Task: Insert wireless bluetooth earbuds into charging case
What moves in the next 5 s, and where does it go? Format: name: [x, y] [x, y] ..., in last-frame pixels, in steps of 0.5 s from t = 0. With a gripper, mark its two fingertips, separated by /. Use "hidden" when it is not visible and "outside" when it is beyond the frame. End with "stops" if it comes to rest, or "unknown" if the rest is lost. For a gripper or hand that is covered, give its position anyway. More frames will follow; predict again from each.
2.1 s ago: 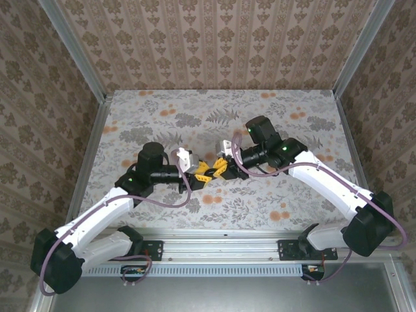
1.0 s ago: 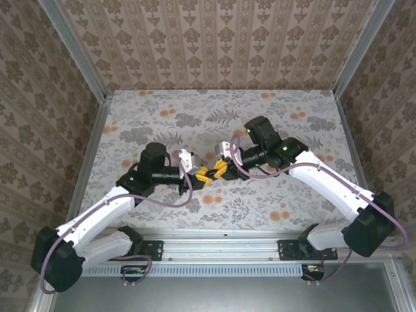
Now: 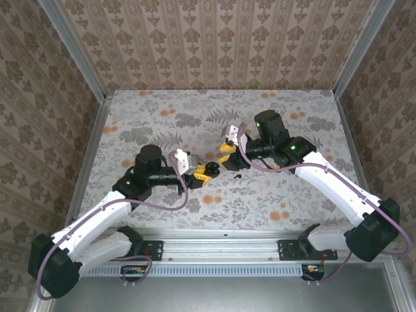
black charging case: [212, 170] [178, 156] [164, 155] [154, 157] [145, 159] [144, 159] [144, 159] [146, 159] [154, 160] [165, 158] [181, 156]
robot's left gripper: [210, 173]/[210, 176] [183, 161]/[185, 163] [153, 161]/[156, 161] [147, 164]/[149, 163] [146, 164]/[149, 164] [146, 165]/[148, 164] [145, 165]/[148, 164] [147, 165]/[150, 164] [155, 165]/[157, 165] [168, 163]/[170, 163] [181, 161]/[183, 162]
robot's right gripper: [219, 161]/[221, 150] [213, 151]/[219, 143] [195, 165]/[202, 159] [193, 169]/[200, 163] [191, 180]/[197, 173] [191, 185]/[196, 179] [194, 183]/[197, 179] [198, 178]/[201, 176] [200, 165]/[204, 164] [199, 154]/[202, 153] [195, 146]/[198, 145]

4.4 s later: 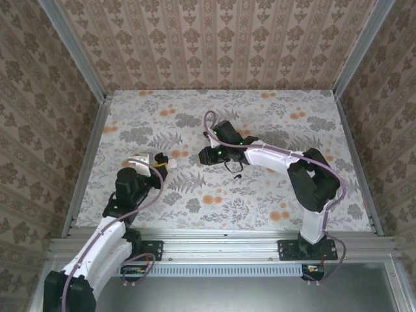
black charging case: [161, 159] [177, 157] [183, 155] [184, 152] [184, 151] [184, 151] [184, 151] [189, 152] [199, 159] [201, 162] [201, 162]
black wireless earbud: hidden hidden hidden hidden hidden hidden hidden [190, 154] [200, 160] stops
robot's left gripper: [163, 164]/[165, 164] [175, 160]/[178, 161] [186, 158]/[188, 160] [186, 156]/[188, 158] [185, 155]/[187, 157] [185, 155]/[187, 157] [185, 155]/[187, 157] [189, 156]/[191, 158] [198, 162]/[199, 165] [200, 165]/[201, 168] [200, 165]/[201, 168]
robot's right gripper: [200, 159]/[204, 158] [197, 149]/[200, 148] [189, 146]/[191, 145] [186, 149]/[189, 148] [185, 149]/[188, 147] [185, 150]/[188, 147] [184, 150]/[189, 146] [199, 147]/[206, 139] [213, 170]/[215, 155] [210, 172]/[210, 159] [205, 171]/[204, 159]

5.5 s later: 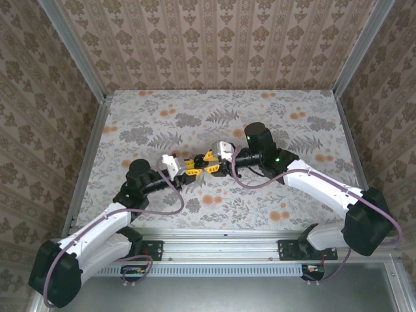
black charging case: [201, 161] [198, 157] [198, 157] [198, 156] [197, 156] [196, 156] [193, 156] [189, 157] [187, 158] stops
black wireless earbud: [202, 162] [200, 159] [199, 158] [199, 157] [198, 157] hidden [194, 157] [190, 158] [188, 160] stops
robot's left gripper: [199, 165]/[201, 168] [197, 161]/[198, 164] [196, 160]/[198, 163] [196, 160]/[198, 163] [196, 160]/[198, 163] [196, 160]/[198, 163] [191, 161]/[193, 164] [187, 161]/[190, 164] [185, 164]/[188, 166] stops
robot's right gripper: [205, 170]/[204, 161] [204, 176]/[203, 168] [209, 177]/[208, 166] [205, 171]/[205, 160] [201, 170]/[200, 162] [197, 168]/[196, 161] [212, 159]/[215, 152] [233, 167]/[239, 169] [239, 168]/[246, 172] [238, 170]/[246, 175] [235, 174]/[242, 178]

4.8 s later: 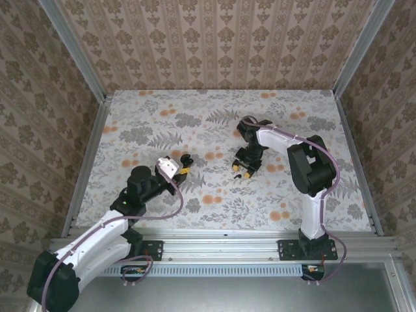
black charging case: [187, 161] [186, 161] [187, 161] [190, 163] [193, 164] [194, 164] stops
black wireless earbud: [188, 162] [187, 162] [188, 162] [191, 164] [194, 166] [195, 165] [197, 165] hidden hidden hidden hidden
black wireless earbud: [238, 176] [238, 177] [238, 177] [235, 173] [232, 170] hidden hidden hidden hidden hidden hidden
robot's left gripper: [185, 165]/[187, 167] [184, 165]/[187, 167] [184, 165]/[186, 167] [187, 166]/[190, 168] [193, 169]/[195, 171] [196, 169]/[198, 171] stops
robot's right gripper: [237, 172]/[245, 176] [236, 176]/[242, 179] [238, 177]/[242, 179] [241, 174]/[243, 175] [226, 165]/[229, 166] [212, 158]/[214, 158] [204, 160]/[206, 160] [200, 160]/[202, 161] [200, 160]/[203, 161] [197, 160]/[202, 161] [195, 162]/[200, 162]

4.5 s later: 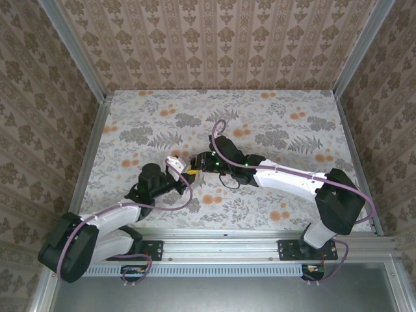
black charging case: [196, 163] [197, 163] [198, 162] [200, 164] [203, 166] [204, 168] [205, 169] [205, 170] [205, 170] [204, 169] [204, 163]
black wireless earbud: hidden hidden [200, 163] [202, 165] [205, 167] [205, 169] [205, 170] [205, 171] hidden hidden hidden
robot's left gripper: [196, 168]/[197, 170] [195, 167]/[197, 169] [196, 167]/[198, 169] [199, 166]/[200, 169] [203, 170]/[204, 173] [204, 172]/[205, 175] [203, 172]/[205, 175] [204, 174]/[205, 177] [204, 175]/[206, 178] [204, 172]/[205, 175] [205, 168]/[206, 170]
robot's right gripper: [198, 160]/[202, 161] [195, 162]/[200, 162] [198, 160]/[206, 160] [209, 150]/[220, 149] [218, 163]/[229, 152] [216, 177]/[218, 167] [208, 177]/[209, 167] [207, 177]/[207, 167] [206, 173]/[206, 167] [207, 169]/[208, 165] [205, 162]/[206, 158]

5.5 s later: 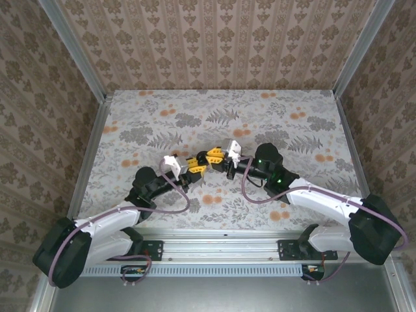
black charging case: [203, 158] [203, 156] [202, 155] [202, 154] [202, 154] [202, 154] [203, 156] [205, 157] [207, 158] [211, 157] [214, 156]
robot's left gripper: [204, 162]/[205, 165] [203, 159]/[204, 162] [202, 158]/[204, 160] [203, 158]/[204, 161] [203, 158]/[204, 161] [203, 158]/[204, 161] [203, 159]/[205, 162] [205, 161]/[207, 164] [207, 162]/[209, 165] [211, 155]/[213, 157] [215, 166]/[217, 165]
robot's right gripper: [207, 157]/[208, 153] [207, 154]/[208, 150] [208, 152]/[209, 149] [209, 153]/[210, 150] [209, 154]/[210, 151] [209, 154]/[210, 151] [210, 156]/[211, 152] [213, 162]/[217, 147] [210, 167]/[210, 153] [220, 161]/[224, 148] [237, 151]/[247, 147]

